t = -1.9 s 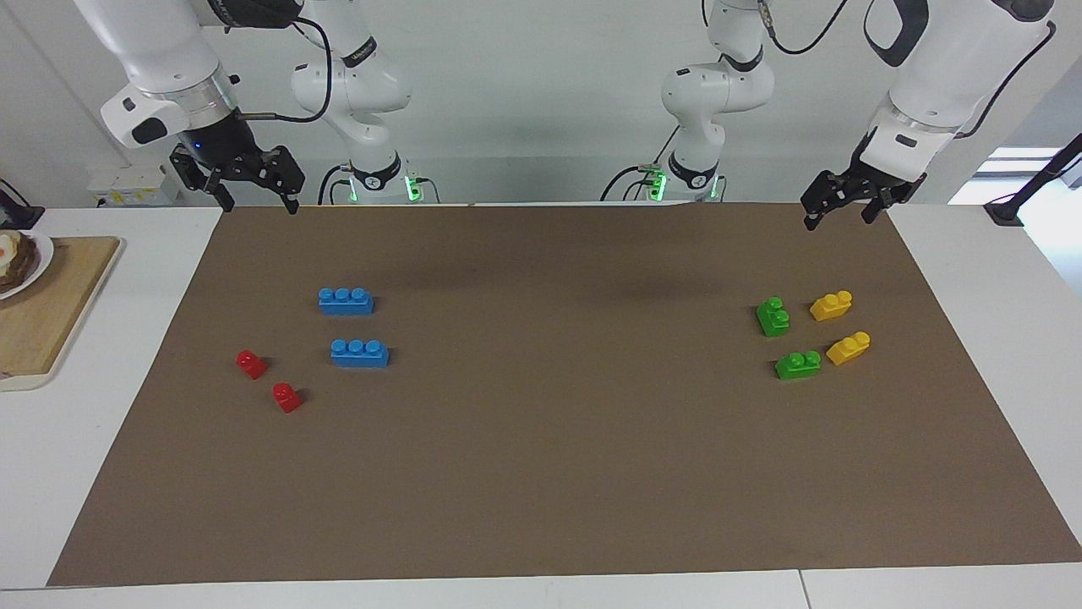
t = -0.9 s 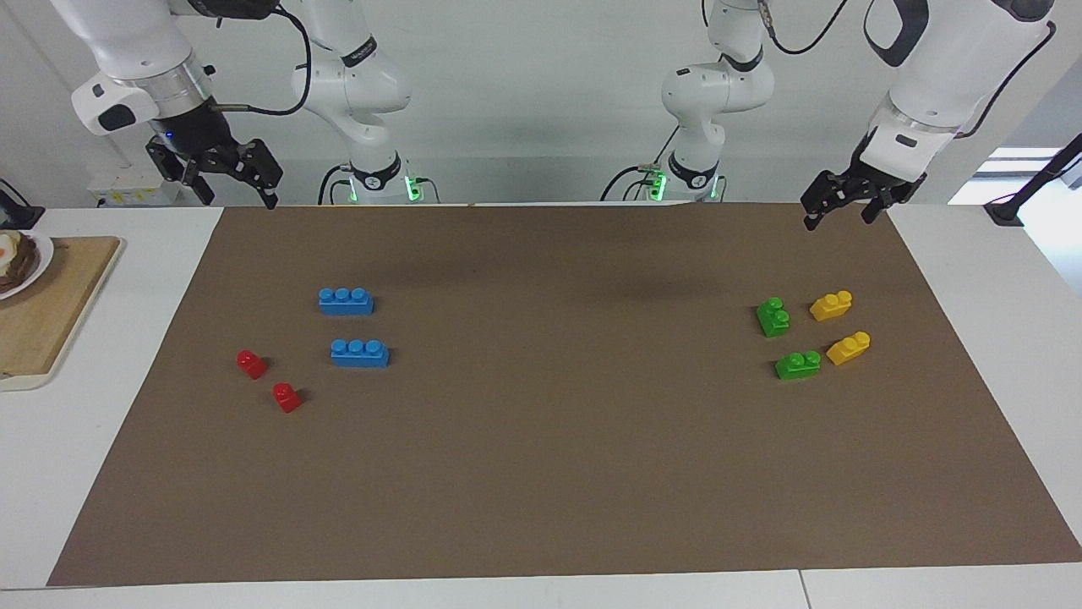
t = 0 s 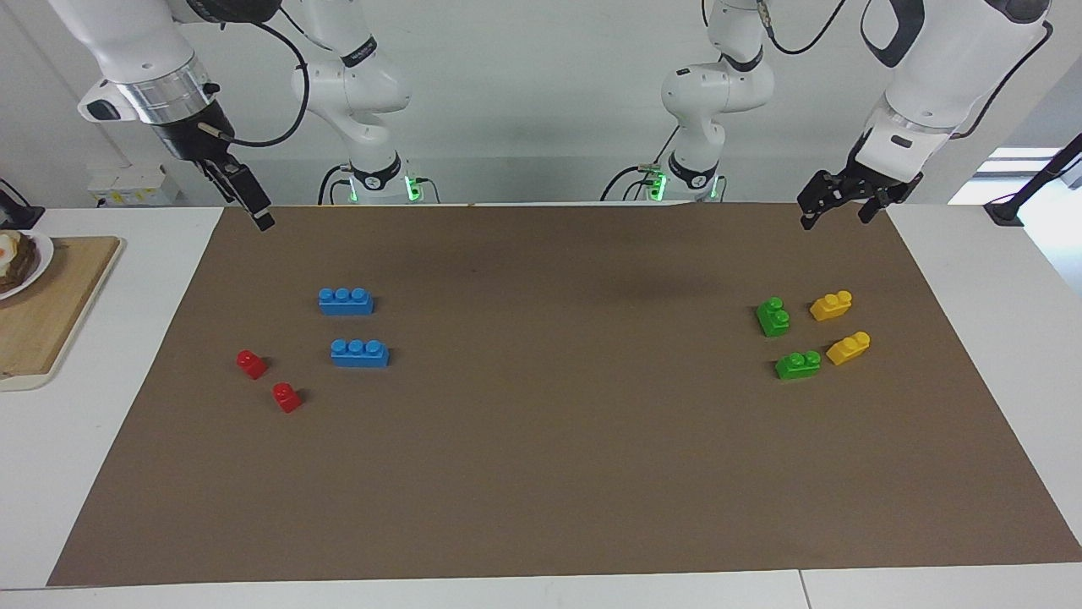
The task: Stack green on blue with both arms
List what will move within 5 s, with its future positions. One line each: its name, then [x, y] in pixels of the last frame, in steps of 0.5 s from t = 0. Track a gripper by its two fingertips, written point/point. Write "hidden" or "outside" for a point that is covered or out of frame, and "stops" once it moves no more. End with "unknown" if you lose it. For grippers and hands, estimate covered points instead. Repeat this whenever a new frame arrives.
robot's left gripper: [809, 225]/[863, 218] [790, 238]/[841, 232] [787, 250]/[835, 243] [769, 277]/[814, 269] [768, 303]/[809, 294] [768, 321]/[807, 311] [761, 326]/[799, 317] [763, 327]/[791, 320] [767, 327]/[781, 324] [768, 328]/[783, 324] [751, 328]/[763, 322]
robot's right gripper: [235, 199]/[265, 225] [268, 210]/[271, 249] [281, 241]/[280, 283] [303, 286]/[300, 330] [313, 308]/[307, 351] [329, 313]/[322, 356] [334, 322]/[326, 364] [341, 330]/[334, 372] [350, 332]/[343, 372] [353, 336]/[345, 373] [354, 347]/[351, 364]

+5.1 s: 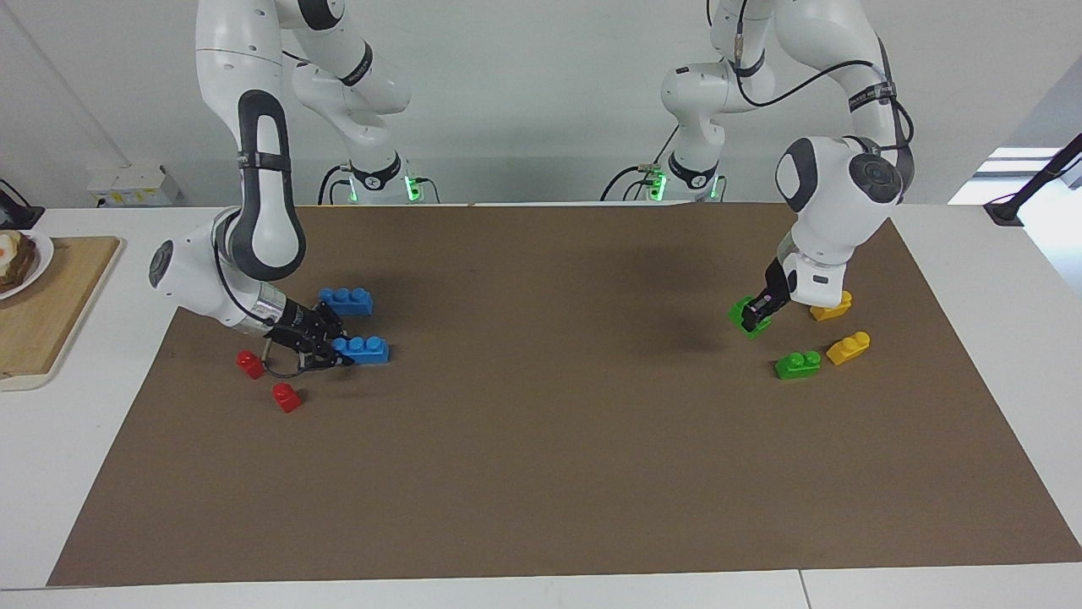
blue brick: [360, 350] [387, 355] [480, 348] [550, 329] [560, 333] stops
green brick: [751, 316] [703, 316] [677, 313] [651, 314] [646, 320] [613, 309] [595, 306] [577, 316] [571, 321] stops
robot's left gripper: [749, 329]/[760, 321] [705, 328]/[711, 316] [686, 326]/[688, 312] [660, 326]/[657, 312] [659, 330]/[654, 316] [624, 319]/[621, 305] [604, 317]/[602, 303] [579, 326]/[577, 312] stops
robot's right gripper: [354, 348]/[351, 363] [369, 354]/[367, 369] [477, 347]/[475, 362] [537, 327]/[538, 341] [548, 333]/[549, 347] stops

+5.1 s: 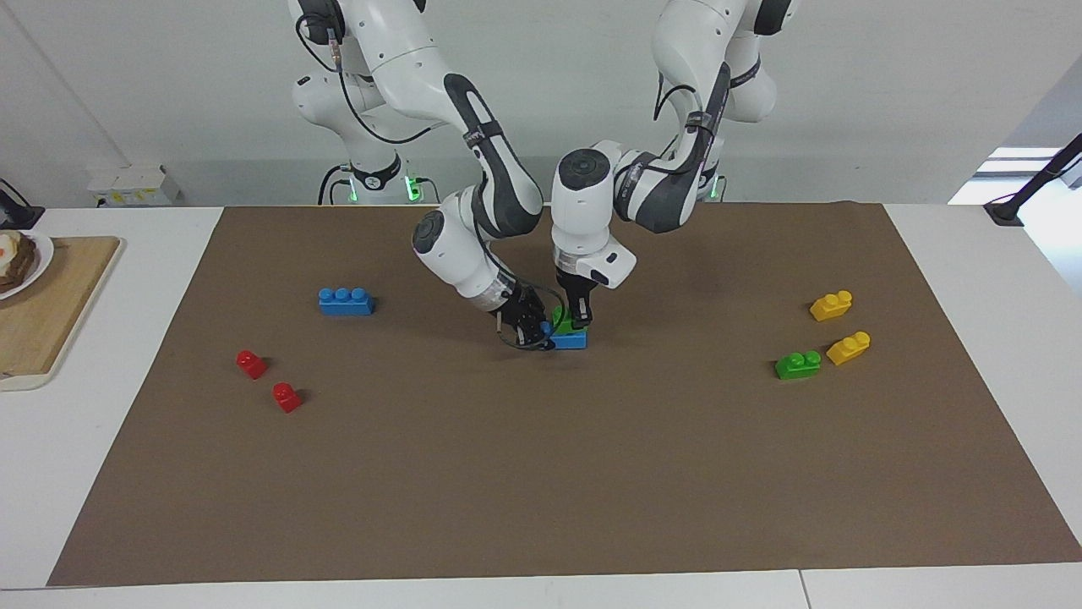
robot's left gripper: [577, 329]/[574, 316] [577, 331]/[574, 316] [583, 340]/[574, 303] [624, 340]/[608, 303] [700, 340]/[692, 299] [803, 315]/[808, 277] [802, 269]/[834, 243] [800, 257]/[838, 237] [823, 244]/[868, 230] [814, 241]/[863, 231] [813, 241]/[864, 233]
robot's right gripper: [552, 334]/[552, 348] [552, 334]/[552, 348] [552, 334]/[552, 348] [549, 334]/[548, 356] [542, 331]/[540, 365] [507, 339]/[503, 377] [420, 336]/[431, 370] [333, 295]/[373, 309] [283, 211]/[340, 211] [250, 230]/[309, 227] [244, 233]/[302, 231]

